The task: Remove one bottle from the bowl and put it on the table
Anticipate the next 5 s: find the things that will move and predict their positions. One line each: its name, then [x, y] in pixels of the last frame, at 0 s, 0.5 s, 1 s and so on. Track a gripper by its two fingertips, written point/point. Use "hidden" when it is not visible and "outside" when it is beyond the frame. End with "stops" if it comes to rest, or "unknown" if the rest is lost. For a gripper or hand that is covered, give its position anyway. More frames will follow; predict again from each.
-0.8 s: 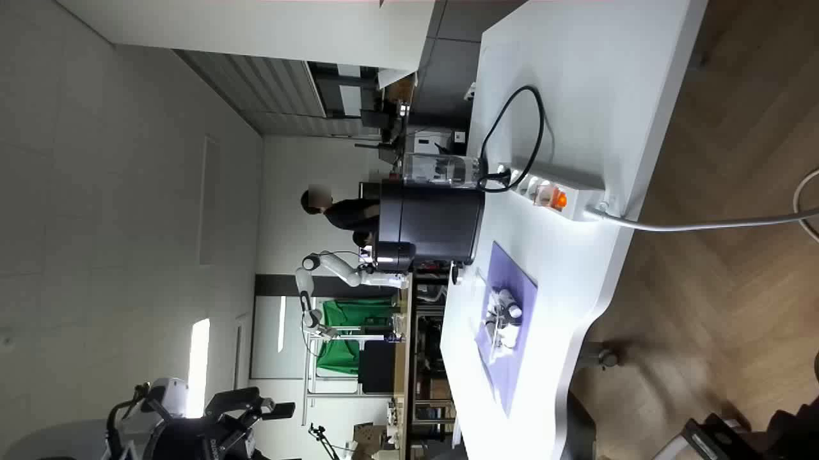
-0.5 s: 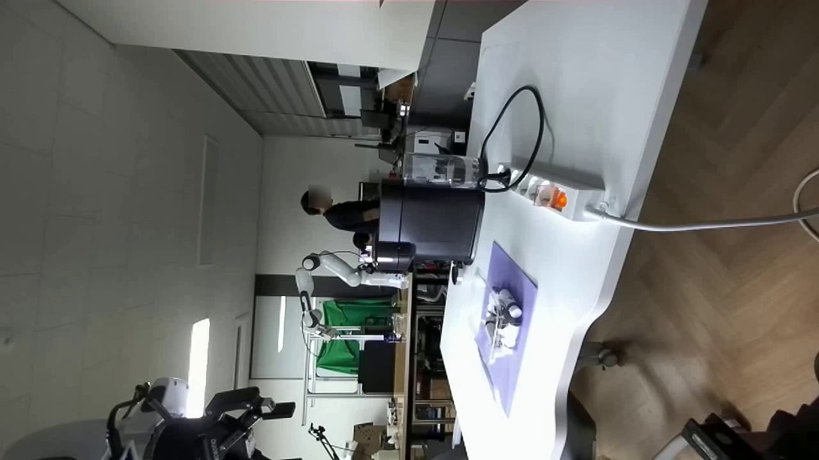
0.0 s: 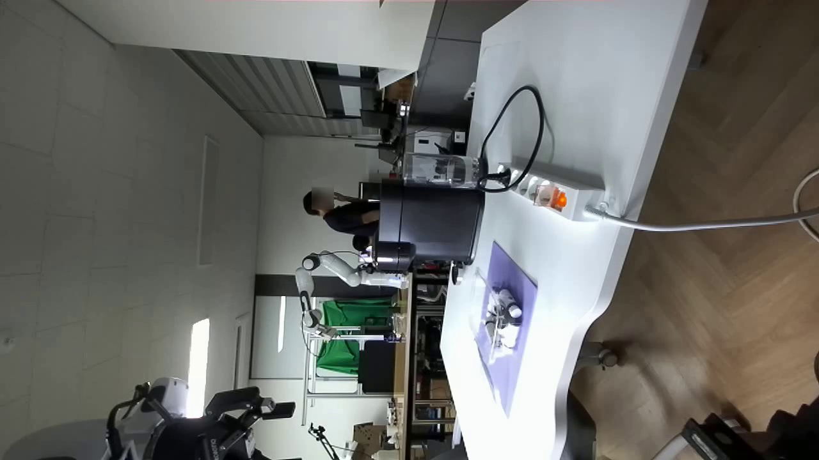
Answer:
black robot gripper: [294, 409]/[302, 459] [305, 368]/[315, 424] [334, 319]/[343, 371] [364, 272]/[371, 321] [388, 273]/[394, 318] [412, 273]/[416, 316] [445, 286]/[443, 325] [469, 297]/[464, 334] [484, 300]/[480, 337] [494, 304]/[490, 336] [495, 309]/[492, 328]

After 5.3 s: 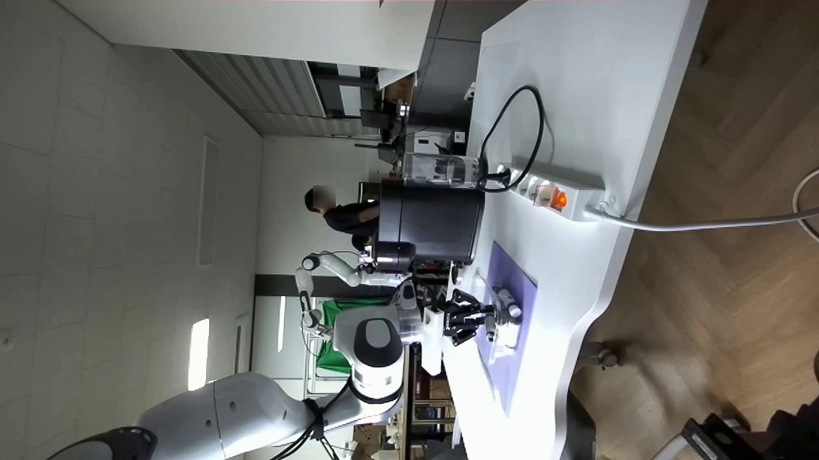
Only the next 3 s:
small grey bottle with dark cap: [490, 326] [474, 313] [451, 294] [466, 277] [487, 264] [500, 268] [505, 271]
black robot gripper: [495, 312]/[493, 323] [478, 297]/[476, 309] [455, 280]/[452, 292] [469, 264]/[466, 277] [488, 252]/[485, 265] [496, 250]/[494, 266] [489, 239]/[486, 268]

